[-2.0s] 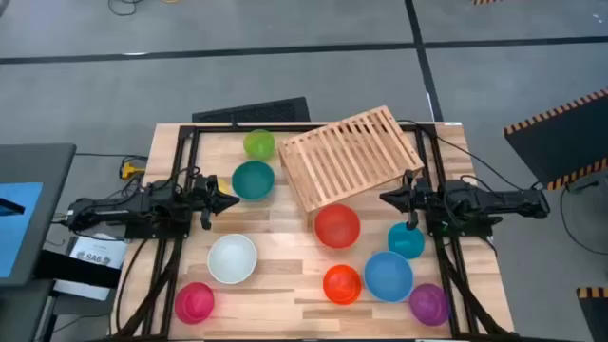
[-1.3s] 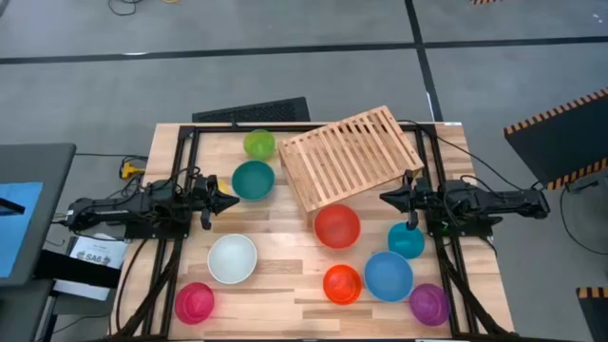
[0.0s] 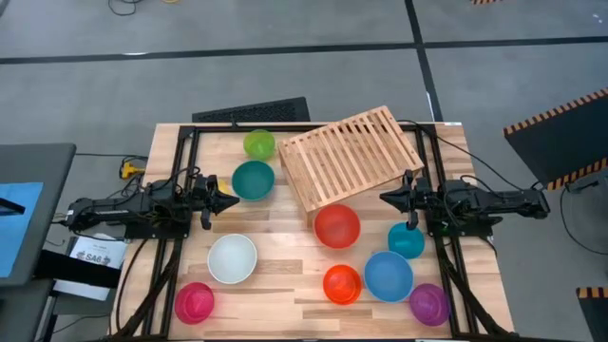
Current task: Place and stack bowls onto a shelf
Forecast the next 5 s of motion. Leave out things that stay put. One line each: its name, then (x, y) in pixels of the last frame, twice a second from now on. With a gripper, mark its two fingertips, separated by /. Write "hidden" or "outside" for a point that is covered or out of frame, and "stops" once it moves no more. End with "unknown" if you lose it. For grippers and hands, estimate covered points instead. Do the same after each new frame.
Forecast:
large blue bowl: (389, 276) (389, 276) (389, 276) (389, 276) (389, 276) (389, 276) (388, 277) (382, 270) (376, 212) (394, 134) (388, 132)
robot's right gripper: (380, 197)/(380, 195) (380, 197)/(380, 195) (384, 191)/(384, 189) (407, 180)/(404, 179) (410, 262)/(410, 257) (413, 263)/(420, 259) (403, 271)/(411, 267) (400, 272)/(400, 272) (383, 195)/(383, 195) (410, 138)/(411, 138) (406, 133)/(407, 133)

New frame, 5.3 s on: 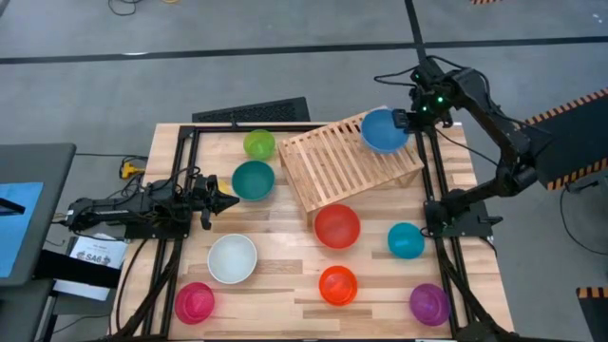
small translucent blue bowl: (406, 240) (406, 240) (406, 240) (406, 240) (406, 240) (405, 240) (405, 240) (381, 222) (357, 203) (336, 184) (330, 166)
robot's right gripper: (402, 134)/(408, 134) (408, 128)/(414, 128) (415, 140)/(419, 138) (416, 161)/(414, 159) (403, 238)/(403, 234) (406, 256)/(409, 251) (395, 261)/(400, 256) (396, 258)/(401, 253) (380, 261)/(380, 261) (330, 192)/(330, 192) (329, 172)/(329, 171)

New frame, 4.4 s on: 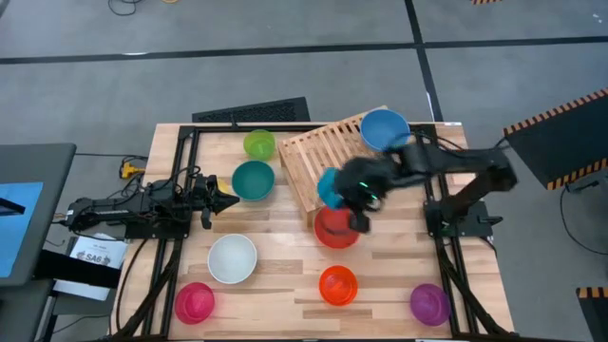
small translucent blue bowl: (337, 188) (331, 170) (327, 155) stops
dark teal bowl: (253, 181) (253, 181) (253, 181) (253, 181) (253, 181) (253, 181) (253, 181) (253, 181) (253, 181) (264, 161) (279, 136)
robot's left gripper: (240, 200)/(240, 200) (240, 200)/(240, 200) (240, 200)/(240, 200) (240, 200)/(240, 200) (239, 192)/(239, 192) (235, 178)/(236, 179) (233, 168)/(241, 175) (225, 170)/(235, 172) (229, 173)/(239, 175) (237, 172)/(237, 172) (231, 136)/(231, 136)
robot's right gripper: (337, 206)/(337, 205) (329, 171)/(329, 171) (324, 176)/(325, 170) (340, 186)/(341, 176) (358, 201)/(360, 194) (353, 197)/(354, 189) (367, 178)/(368, 170) (357, 181)/(359, 174) (357, 175)/(359, 168) (354, 165)/(356, 159) (347, 156)/(349, 148)

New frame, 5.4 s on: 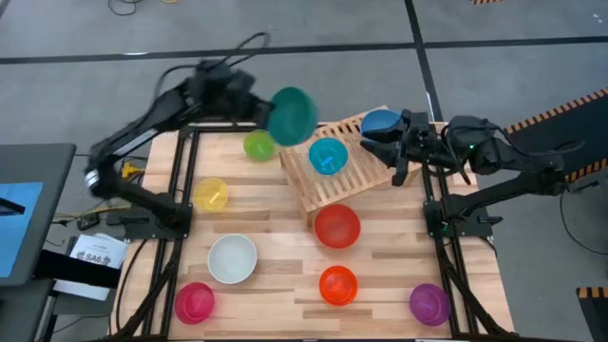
dark teal bowl: (291, 117) (355, 111) (380, 119) (386, 127) stops
translucent purple bowl: (429, 304) (429, 304) (429, 304) (429, 304) (429, 304) (429, 304) (429, 304) (429, 304) (429, 304) (425, 306) (406, 293)
robot's left gripper: (278, 104)/(278, 104) (346, 103)/(346, 103) (367, 107)/(367, 108) (363, 102)/(368, 106) (317, 81)/(319, 87) (259, 123)/(260, 133) (237, 132)/(238, 141) (247, 134)/(247, 143) stops
robot's right gripper: (361, 142)/(363, 133) (362, 142)/(364, 133) (362, 142)/(364, 133) (362, 142)/(364, 132) (361, 139)/(363, 130) (354, 144)/(356, 135) (360, 193)/(360, 187) (411, 277)/(415, 270) (433, 292)/(437, 285) (427, 298)/(431, 291) (423, 297)/(423, 297)

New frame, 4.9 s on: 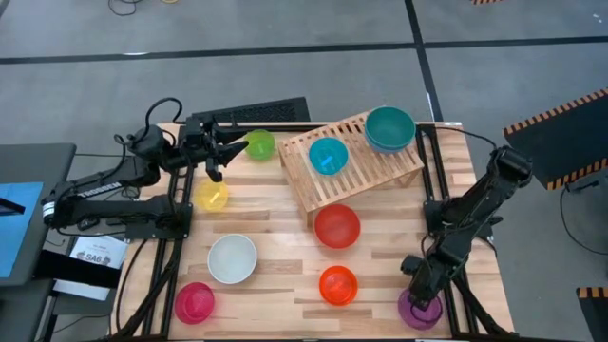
translucent purple bowl: (420, 308) (350, 234) (326, 149) stops
robot's right gripper: (427, 296)/(427, 296) (360, 230)/(361, 230) (339, 151)/(339, 151) (344, 153)/(347, 153) (344, 152)/(346, 152) (343, 150)/(346, 150) (342, 147)/(345, 147) (340, 147)/(346, 146) (343, 142)/(354, 139) (351, 183)/(359, 173) (362, 203)/(371, 197)

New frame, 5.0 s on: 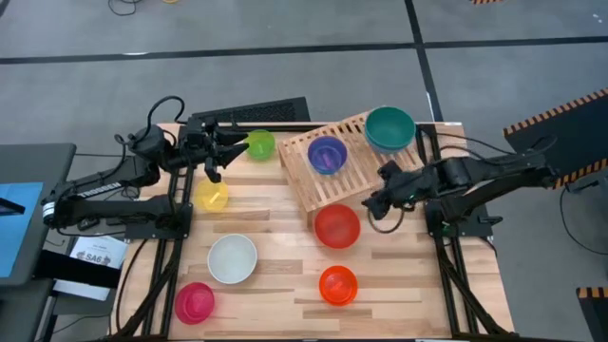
large red bowl: (336, 226) (336, 226) (336, 226) (346, 230) (371, 195) (391, 127) (395, 116) (394, 122) stops
robot's right gripper: (362, 203)/(371, 197) (358, 230)/(371, 224) (353, 231)/(366, 226) (362, 226)/(363, 226) (373, 198)/(374, 198) (420, 123)/(421, 123) (412, 122)/(412, 122) (411, 122)/(414, 122) (405, 119)/(415, 118) (417, 108)/(428, 107) (414, 111)/(414, 111)

